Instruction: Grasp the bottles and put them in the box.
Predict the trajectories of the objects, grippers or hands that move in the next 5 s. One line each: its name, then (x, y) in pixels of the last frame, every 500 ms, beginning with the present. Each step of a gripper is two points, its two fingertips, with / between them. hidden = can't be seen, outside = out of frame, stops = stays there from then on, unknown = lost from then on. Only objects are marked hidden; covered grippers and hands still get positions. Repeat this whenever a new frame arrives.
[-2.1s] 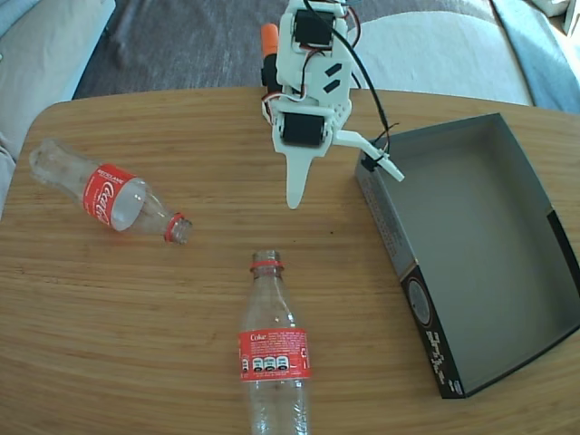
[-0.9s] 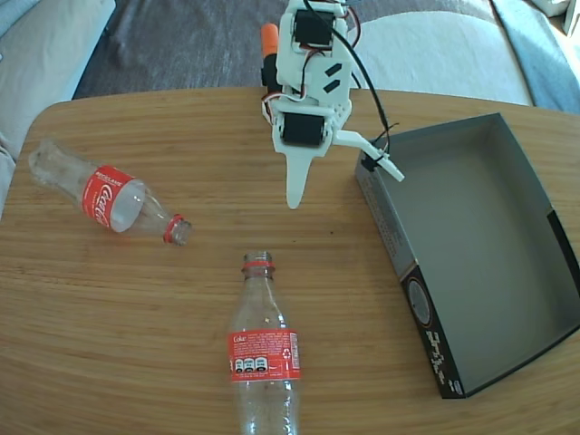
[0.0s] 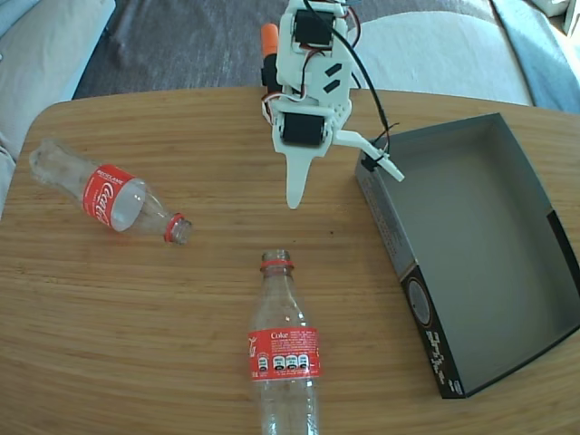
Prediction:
clear Coca-Cola bottle with red label: (285, 362) (276, 363) (267, 363) (287, 362) (286, 362) (284, 362) (282, 362) (279, 362) (282, 362) (279, 363) (273, 363)
gripper: (295, 206)/(295, 206) (295, 206)/(295, 206) (295, 206)/(295, 206) (293, 199)/(293, 199) (290, 214)/(290, 214) (290, 235)/(290, 235) (295, 252)/(295, 252) (294, 254)/(298, 254) (279, 253)/(344, 264) (261, 247)/(331, 249) (254, 282)/(327, 285)

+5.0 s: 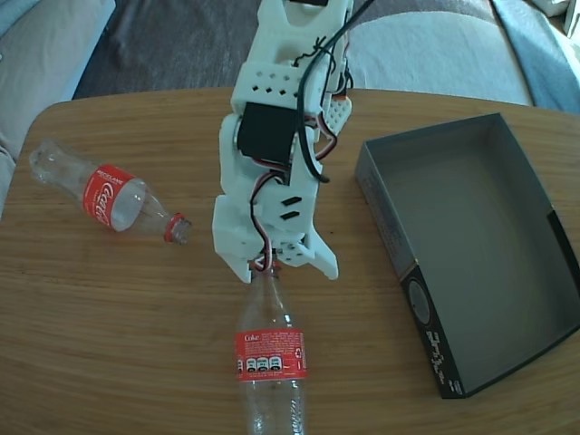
clear Coca-Cola bottle with red label: (272, 363) (286, 362) (281, 363) (270, 363) (280, 363) (290, 362) (273, 363) (264, 368) (261, 361) (272, 357) (302, 359)
gripper: (254, 282)/(327, 284) (241, 272)/(311, 273) (240, 283)/(312, 284) (245, 291)/(313, 290) (241, 305)/(310, 305) (245, 296)/(312, 296) (245, 298)/(290, 298) (245, 298)/(269, 297) (246, 297)/(265, 297) (261, 282)/(281, 283) (309, 262)/(331, 266)

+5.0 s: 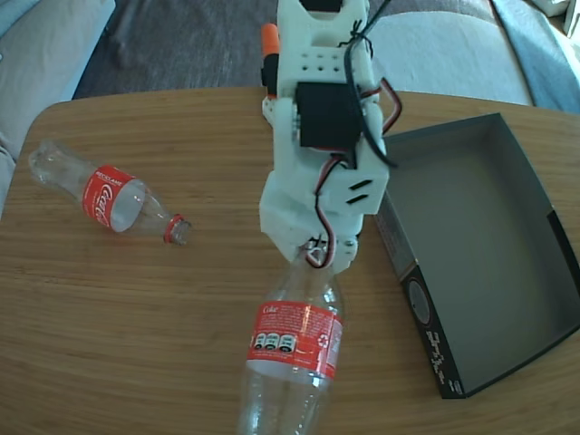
clear Coca-Cola bottle with red label: (291, 361) (432, 332) (515, 301) (498, 296) (491, 277) (474, 263) (478, 259) (491, 249) (493, 247) (491, 249) (485, 252)
gripper: (302, 266)/(324, 270) (392, 231)/(415, 230) (465, 196)/(483, 190) (437, 192)/(455, 188) (435, 176)/(453, 172) (415, 163)/(433, 160) (422, 162)/(440, 160) (428, 152)/(444, 148) (427, 157)/(443, 153) (426, 162)/(442, 158) (428, 171)/(444, 167)

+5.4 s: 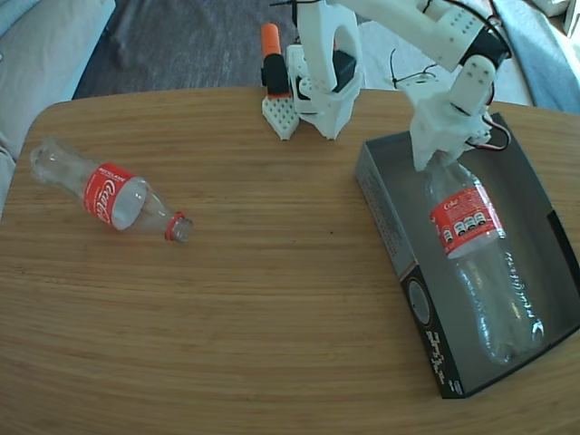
clear Coca-Cola bottle with red label: (480, 256) (478, 262) (466, 266) (470, 265) (463, 267) (467, 266) (475, 263) (468, 265) (471, 264) (470, 265) (467, 266)
gripper: (419, 170)/(435, 166) (421, 173)/(437, 170) (418, 177)/(454, 174) (431, 193)/(476, 195) (392, 225)/(430, 259) (276, 228)/(258, 271) (215, 197)/(189, 235) (204, 166)/(179, 214) (191, 182)/(167, 229) (190, 196)/(167, 244) (173, 203)/(148, 251)

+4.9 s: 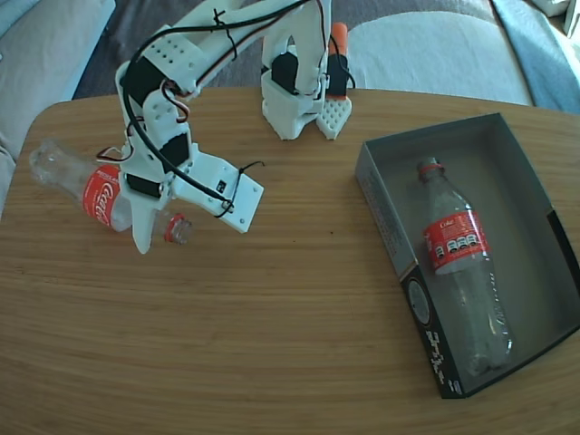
clear Coca-Cola bottle with red label: (107, 192) (107, 192) (106, 193) (107, 192) (107, 192) (107, 192) (104, 188) (96, 185) (89, 181) (57, 209) (137, 276)
gripper: (173, 203)/(147, 252) (177, 202)/(152, 250) (177, 200)/(151, 246) (169, 195)/(143, 241) (171, 198)/(146, 245) (177, 201)/(155, 249) (185, 202)/(164, 251) (186, 204)/(176, 226) (175, 205)/(168, 221) (150, 232)/(144, 249) (269, 260)/(279, 277)

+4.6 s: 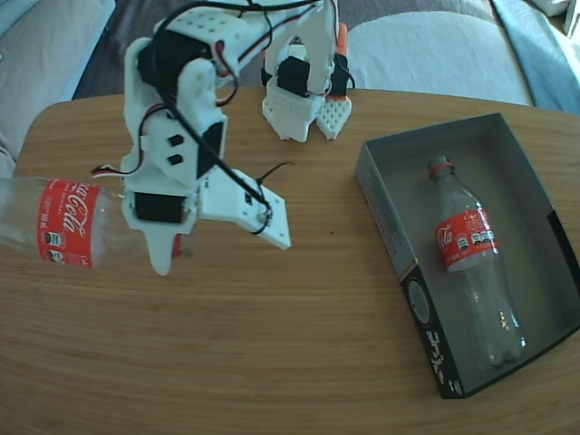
clear Coca-Cola bottle with red label: (478, 262) (469, 265) (469, 265) (474, 263) (470, 265) (471, 264) (472, 264) (472, 264) (472, 265) (465, 266) (467, 266)
clear Coca-Cola bottle with red label: (45, 219) (180, 293) (492, 243) (547, 196) (551, 199) (557, 220) (552, 233) (535, 237) (519, 242) stops
gripper: (166, 249)/(164, 266) (317, 259)/(332, 274) (492, 170)/(512, 169) (479, 123)/(494, 119) (486, 131)/(501, 126) (500, 157)/(514, 154) (500, 164)/(528, 158) (489, 198)/(531, 200) (433, 233)/(435, 234) (346, 219)/(346, 219) (341, 205)/(342, 205)

